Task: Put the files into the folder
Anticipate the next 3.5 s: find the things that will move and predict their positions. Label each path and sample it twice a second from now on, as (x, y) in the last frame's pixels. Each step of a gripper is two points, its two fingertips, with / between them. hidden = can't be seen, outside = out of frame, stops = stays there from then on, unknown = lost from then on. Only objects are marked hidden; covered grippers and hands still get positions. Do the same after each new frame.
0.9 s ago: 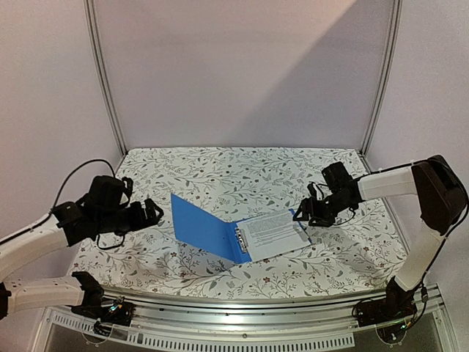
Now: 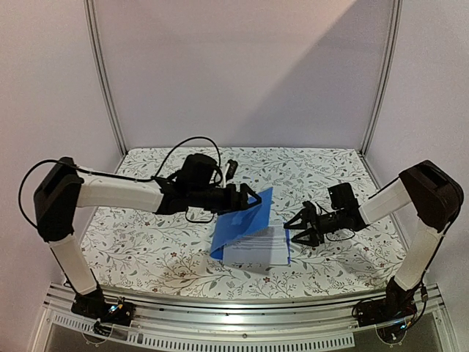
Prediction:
blue folder: (248, 231) (252, 245) (250, 245) (249, 243) (248, 243) (247, 243) (245, 240) (245, 239)
robot's left gripper: (243, 206)/(261, 201) (239, 227)/(259, 225) (238, 227)/(257, 226) (227, 227)/(244, 230) (229, 240)/(244, 243) (230, 244)/(245, 243) (228, 216)/(247, 221) (206, 166)/(235, 174)
robot's right gripper: (285, 226)/(293, 239) (293, 217)/(303, 229) (268, 229)/(275, 235) (264, 235)/(269, 240) (261, 229)/(266, 234) (259, 222)/(264, 227) (281, 182)/(291, 185) (315, 172)/(341, 173)

